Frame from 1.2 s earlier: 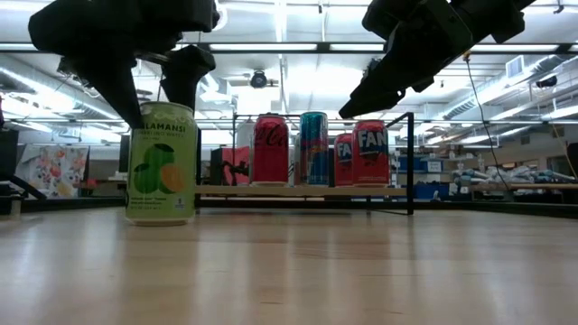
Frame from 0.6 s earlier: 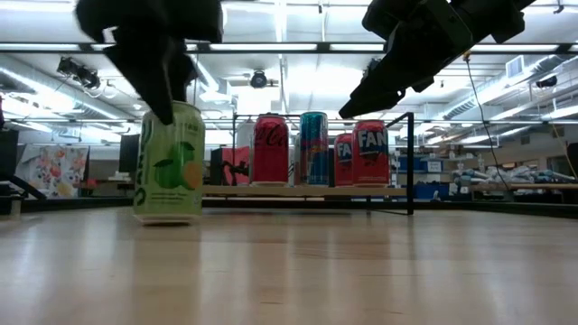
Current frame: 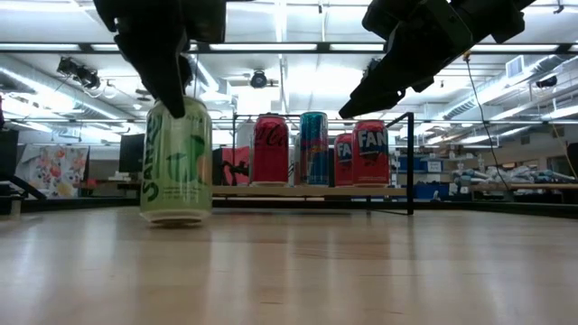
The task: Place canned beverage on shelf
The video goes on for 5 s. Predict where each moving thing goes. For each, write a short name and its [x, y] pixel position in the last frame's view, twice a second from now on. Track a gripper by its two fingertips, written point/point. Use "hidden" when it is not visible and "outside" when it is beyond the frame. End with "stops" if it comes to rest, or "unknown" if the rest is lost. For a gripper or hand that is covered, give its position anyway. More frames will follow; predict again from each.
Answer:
green Sanzo calamansi can: [177, 161] [175, 160] [176, 160] [180, 164] [193, 154] [210, 140] [212, 143] [215, 147] [219, 151] [222, 155] [224, 158]
robot's left gripper: [188, 129]/[182, 114] [187, 128]/[179, 108] [191, 127]/[180, 109] [192, 128]/[180, 126] [197, 133]/[187, 132] [224, 102]/[220, 98] [221, 115]/[218, 116] [223, 124]/[225, 124] [224, 138]/[224, 140] [227, 138]/[227, 139] [227, 130]/[227, 135]

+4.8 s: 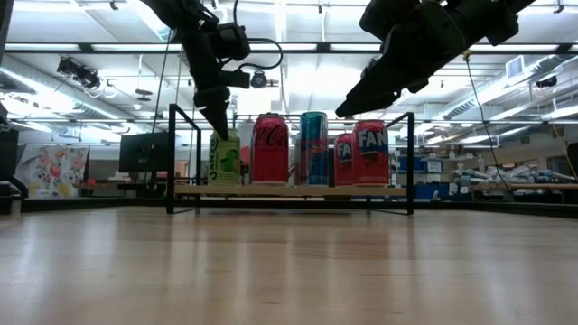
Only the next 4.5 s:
robot's left gripper: [227, 135]/[226, 140] [229, 105]/[233, 107] [252, 36]/[251, 23] [248, 43]/[239, 31] [216, 37]/[205, 18] [181, 59]/[167, 35] [170, 88]/[155, 59] stops
robot's right gripper: [348, 99]/[336, 115] [343, 97]/[336, 110] [381, 54]/[373, 77] [414, 73]/[406, 97] [425, 73]/[420, 103] [423, 64]/[421, 96] stops

